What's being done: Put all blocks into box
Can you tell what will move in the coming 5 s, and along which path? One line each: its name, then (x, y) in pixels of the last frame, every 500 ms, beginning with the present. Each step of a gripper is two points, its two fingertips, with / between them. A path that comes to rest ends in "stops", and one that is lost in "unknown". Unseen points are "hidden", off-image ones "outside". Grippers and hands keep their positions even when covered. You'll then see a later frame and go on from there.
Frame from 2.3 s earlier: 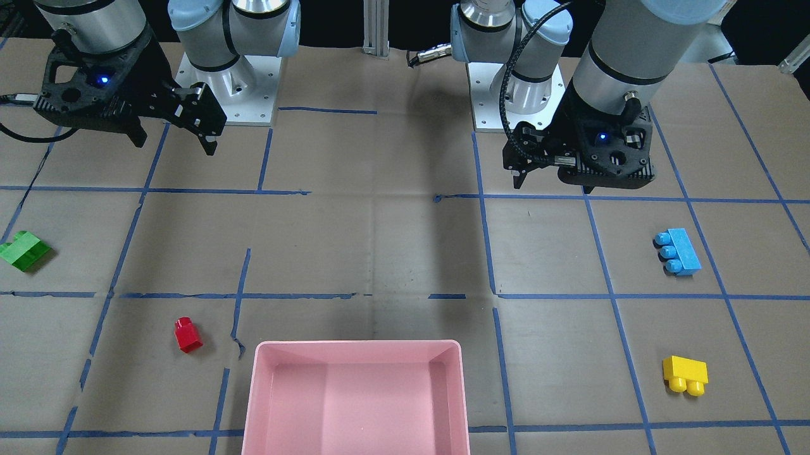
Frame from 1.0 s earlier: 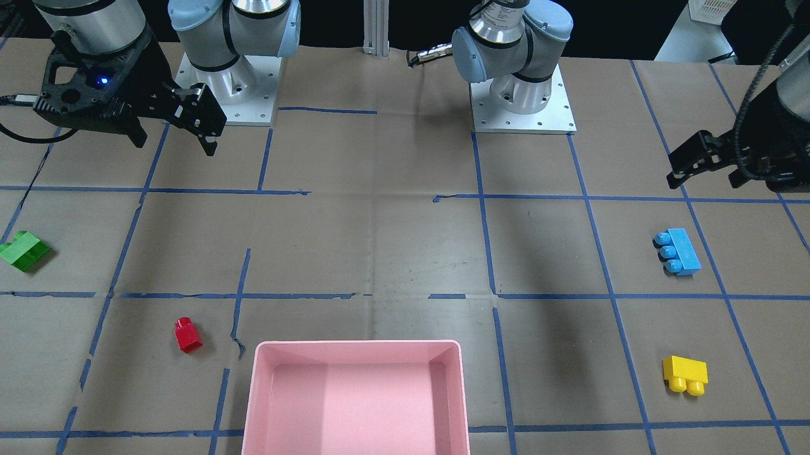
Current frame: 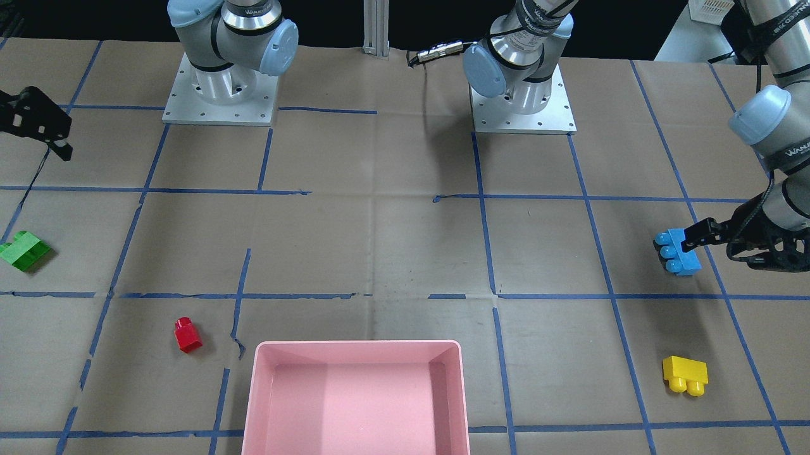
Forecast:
blue block: (677, 252) (677, 252) (682, 250) (689, 248) (690, 253) (595, 306) (499, 359) (435, 397) (419, 412) (404, 426) (404, 426)
green block: (24, 250) (24, 250) (24, 250) (24, 250) (24, 250) (24, 250) (24, 250) (21, 249) (14, 246) (7, 242) (3, 228)
robot's left gripper: (725, 252)/(683, 248) (705, 262)/(666, 259) (693, 261)/(659, 258) (692, 257)/(667, 255) (703, 263)/(674, 258) (656, 305)/(620, 292) (537, 368)/(501, 345) (436, 422)/(402, 399) (427, 434)/(389, 410) (461, 415)/(405, 385) (583, 388)/(520, 369)
robot's right gripper: (68, 158)/outside (2, 141)/outside outside (9, 192)/outside (28, 223)/outside (40, 235)/outside (43, 238)/(2, 270) (43, 232)/(3, 264) (38, 236)/(9, 260) (14, 229)/outside (5, 214)/outside

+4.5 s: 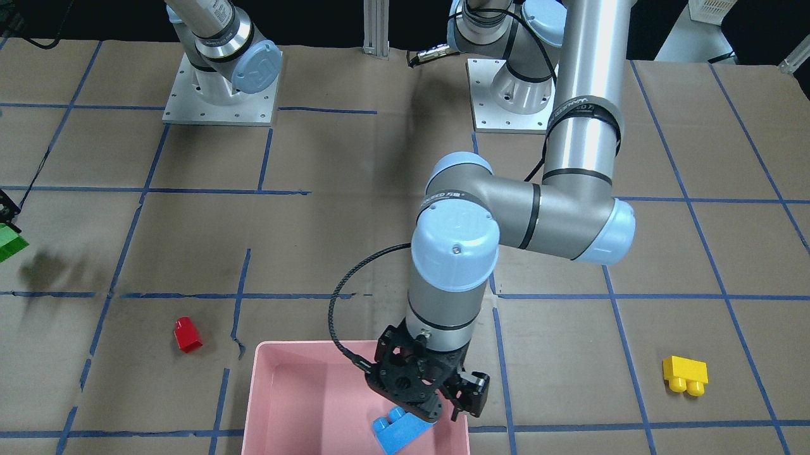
green block: (8, 243) (4, 229) (65, 243) (157, 270) (258, 346) (324, 397) (334, 408) stops
robot's left gripper: (454, 416)/(400, 386) (575, 393)/(512, 374) (668, 335)/(612, 325) (715, 336)/(661, 316) (727, 375)/(679, 336) (712, 387)/(676, 343) (711, 386)/(678, 341) (700, 384)/(669, 340) (703, 391)/(672, 347) (704, 398)/(673, 354) (695, 397)/(670, 362)
robot's right gripper: (17, 231)/outside (4, 214)/outside (55, 228)/(5, 242) (186, 263)/(138, 273) (308, 347)/(264, 355) (341, 388)/(301, 397) (337, 390)/(276, 401) (247, 370)/(181, 385) (175, 330)/(117, 350) (194, 325)/(141, 343) (207, 329)/(162, 344)

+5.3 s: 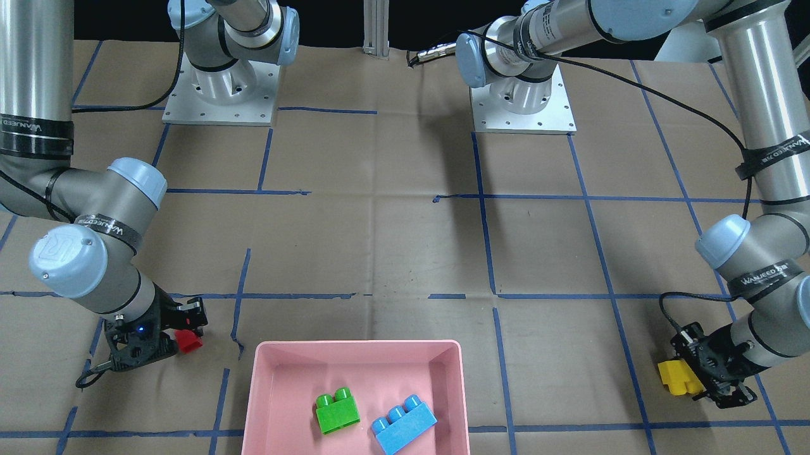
yellow block: (681, 377) (673, 377) (561, 381) (479, 382) (451, 381) (425, 379) stops
red block: (186, 337) (168, 344) (133, 341) (113, 341) (120, 342) (132, 345) (213, 374) (295, 402) (328, 401) (336, 390) (335, 378)
robot's left gripper: (694, 396)/(672, 364) (687, 398)/(662, 365) (585, 408)/(567, 368) (463, 416)/(459, 375) (437, 421)/(435, 366) (498, 392)/(486, 336) (574, 351)/(543, 300) (623, 307)/(570, 272) (622, 247)/(559, 227) (602, 205)/(537, 200) (578, 175)/(513, 176)
robot's right gripper: (201, 332)/(172, 341) (182, 339)/(163, 345) (142, 334)/(117, 341) (133, 332)/(107, 339) (133, 332)/(107, 339) (156, 338)/(131, 345) (265, 378)/(241, 384) (325, 395)/(303, 399) (338, 393)/(283, 403) (304, 367)/(240, 376) (225, 308)/(158, 314)

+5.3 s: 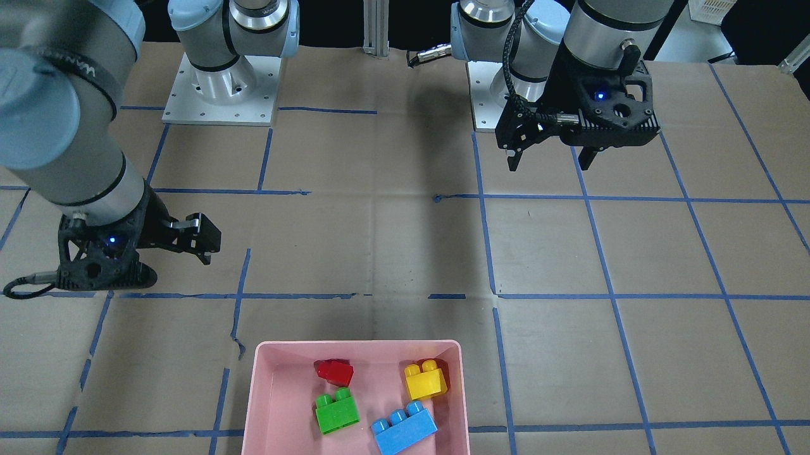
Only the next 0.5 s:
robot's right gripper: (209, 262)/(143, 265) (213, 221)/(149, 218)

